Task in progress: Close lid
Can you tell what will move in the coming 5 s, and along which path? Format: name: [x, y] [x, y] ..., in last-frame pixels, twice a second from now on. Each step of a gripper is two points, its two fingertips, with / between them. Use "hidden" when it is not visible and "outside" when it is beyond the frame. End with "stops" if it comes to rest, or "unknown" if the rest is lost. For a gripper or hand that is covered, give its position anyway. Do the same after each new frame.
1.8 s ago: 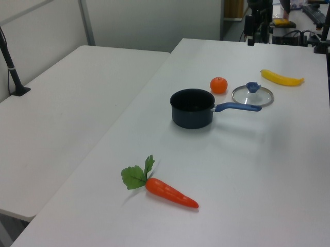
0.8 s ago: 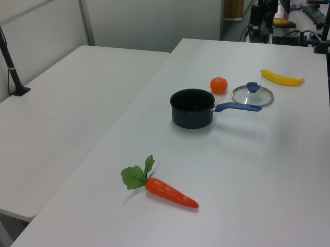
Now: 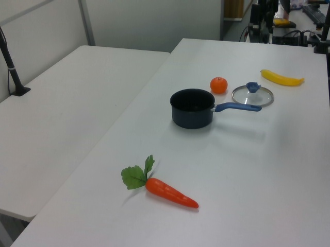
gripper: [269, 28]/[257, 35] [270, 21]/[258, 29] [268, 23]/[257, 31] [245, 37]/[229, 43] [241, 47]/[224, 53] [261, 55]/[243, 60] [267, 68]/[249, 74] [266, 76]/[248, 82] [259, 83]/[243, 88] [259, 84]/[244, 90] [259, 87]/[248, 92]

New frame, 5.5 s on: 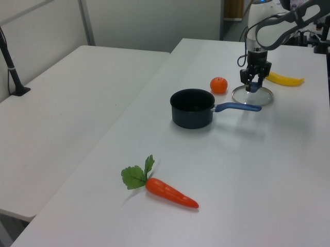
glass lid with blue knob: [253, 95] [255, 83] [248, 65] [222, 78] [206, 92] [196, 96] [193, 93] [192, 95] [193, 96] [194, 98] [196, 99]
gripper: [259, 88]/[248, 92] [261, 77]/[250, 81] [254, 58]/[243, 61] [229, 71]/[217, 74] [213, 85]/[200, 89] [203, 88]/[190, 91] [201, 87]/[188, 88] [200, 89]/[187, 91] [200, 90]/[186, 92] [202, 92]/[186, 95] [203, 96]/[190, 99]

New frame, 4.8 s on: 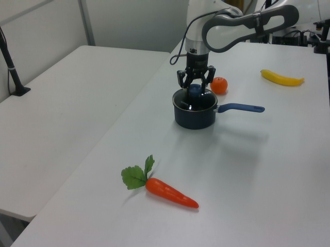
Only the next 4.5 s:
gripper: [202, 94]/[187, 96] [204, 97]/[191, 100] [206, 94]/[190, 97] [203, 94]/[189, 95] [201, 93]/[188, 95] [202, 94]/[186, 95] [206, 83]/[185, 84] [233, 66]/[218, 71] [261, 51]/[251, 59] [263, 46]/[252, 53]

